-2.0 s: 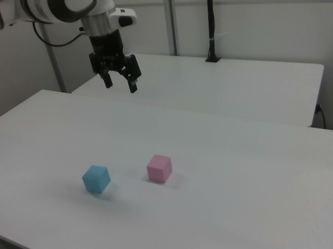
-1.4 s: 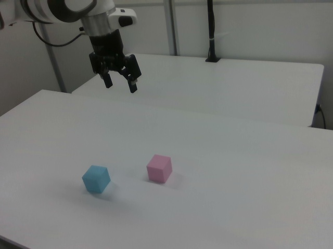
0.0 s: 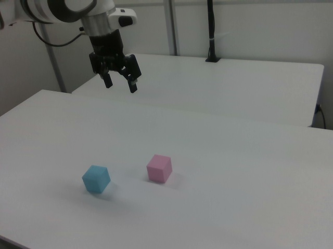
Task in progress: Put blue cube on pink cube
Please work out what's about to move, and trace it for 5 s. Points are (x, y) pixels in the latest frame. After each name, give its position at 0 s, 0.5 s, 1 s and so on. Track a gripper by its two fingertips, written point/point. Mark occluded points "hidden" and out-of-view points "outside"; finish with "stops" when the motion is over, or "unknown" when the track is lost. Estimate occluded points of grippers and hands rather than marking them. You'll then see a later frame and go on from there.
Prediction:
gripper: (134, 92)/(111, 87) (134, 92)/(111, 87) (134, 92)/(111, 87) (134, 92)/(111, 87) (134, 92)/(111, 88) (140, 90)/(115, 88) (142, 90)/(116, 89) (137, 101)/(111, 100) (130, 116)/(105, 114) (110, 103)/(86, 100) (105, 138)/(83, 134)

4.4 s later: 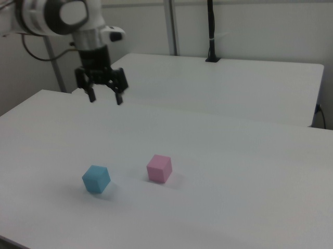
blue cube: (96, 179) (96, 179) (96, 179) (96, 179) (96, 179) (96, 179) (103, 161) (117, 146) (134, 135) (151, 124) (152, 134)
gripper: (121, 105)/(96, 102) (104, 129)/(81, 126) (103, 157)/(81, 153) (101, 168)/(80, 164) (102, 178)/(80, 174) (103, 184)/(89, 182) (105, 171)/(93, 169) (124, 135)/(112, 131) (140, 114)/(126, 111) (157, 128)/(143, 125) (164, 147)/(151, 144)

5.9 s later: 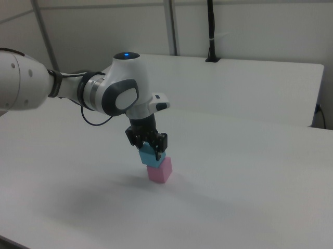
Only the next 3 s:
gripper: (159, 159)/(145, 156) (164, 158)/(142, 153) (163, 143)/(143, 136) (141, 105)/(120, 98) (120, 90)/(100, 83) (123, 88)/(98, 84) (123, 91)/(101, 85)

